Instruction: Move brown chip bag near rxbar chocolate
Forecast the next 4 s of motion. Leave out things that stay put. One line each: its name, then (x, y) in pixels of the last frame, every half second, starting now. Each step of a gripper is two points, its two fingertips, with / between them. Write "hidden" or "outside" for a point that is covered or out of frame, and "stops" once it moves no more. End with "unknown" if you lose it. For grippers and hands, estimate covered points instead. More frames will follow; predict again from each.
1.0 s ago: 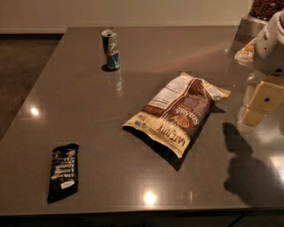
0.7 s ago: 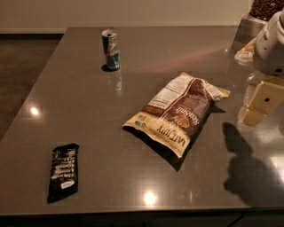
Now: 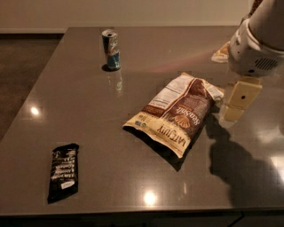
brown chip bag: (175, 113) (175, 113) (175, 113) (175, 110) (175, 108) (164, 101) (149, 106) (135, 116) (124, 128)
robot gripper: (225, 125)/(214, 62) (208, 126)/(195, 71) (196, 126)/(182, 81) (186, 120)/(177, 90) (176, 113)/(173, 100) (164, 99)/(163, 90) (151, 100)/(150, 91) (138, 109)/(138, 99) (127, 120)/(127, 110)

